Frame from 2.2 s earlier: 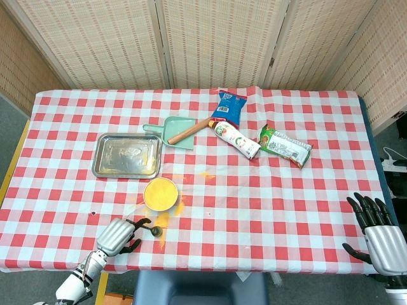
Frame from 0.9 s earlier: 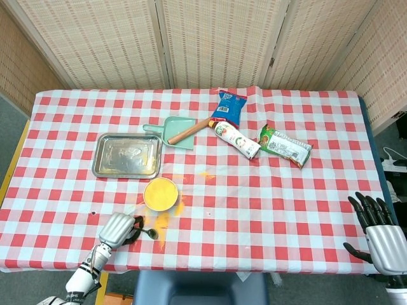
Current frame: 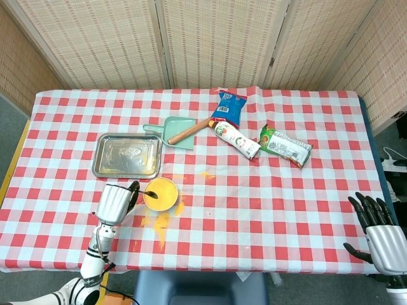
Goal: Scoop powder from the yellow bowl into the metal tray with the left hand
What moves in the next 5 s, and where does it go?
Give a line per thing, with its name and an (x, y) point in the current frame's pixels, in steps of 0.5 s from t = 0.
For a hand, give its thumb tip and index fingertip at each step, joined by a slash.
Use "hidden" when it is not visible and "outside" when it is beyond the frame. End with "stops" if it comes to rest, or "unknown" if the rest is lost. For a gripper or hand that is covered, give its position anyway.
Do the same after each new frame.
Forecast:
dark metal spoon: (140, 192) (154, 188) (157, 189) stops
left hand: (137, 191)/(138, 189) (158, 186)/(155, 183) (165, 187)/(160, 188) (162, 185)/(159, 190) (159, 182)/(154, 189) (154, 188)/(153, 181) (147, 194)/(155, 173) (142, 186)/(147, 177) (137, 185)/(141, 181) (139, 186)/(142, 183) (142, 186)/(144, 183)

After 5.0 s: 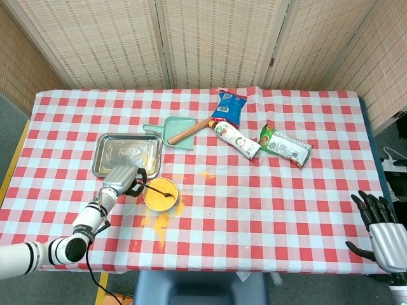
dark metal spoon: (156, 190) (156, 190) (156, 188) (157, 181) (156, 177) (153, 182) (151, 188) (150, 181) (148, 181) (145, 189) (141, 198)
left hand: (142, 186)/(144, 183) (141, 186)/(143, 183) (141, 184)/(142, 181) (141, 178)/(142, 174) (140, 174)/(141, 171) (138, 179)/(139, 176) (135, 186)/(136, 183) (135, 179)/(136, 176) (133, 178)/(134, 175) (129, 186)/(131, 183) (123, 195)/(125, 192)

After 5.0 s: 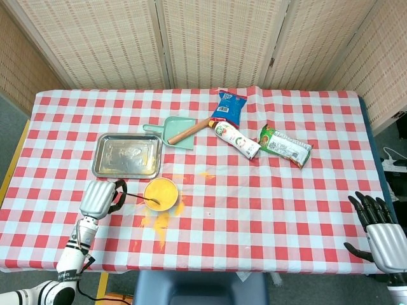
dark metal spoon: (141, 198) (143, 193) (145, 188) (146, 191) (145, 190) (149, 180) (150, 183) (149, 183) (148, 182) (139, 158) (138, 159)
left hand: (123, 195)/(125, 192) (126, 189)/(128, 186) (128, 186)/(130, 182) (129, 188)/(131, 185) (129, 188)/(131, 185) (131, 179)/(133, 176) (134, 182)/(135, 179) (133, 182)/(134, 179) (130, 181)/(131, 178) (123, 158)/(125, 154) (125, 161)/(124, 143)

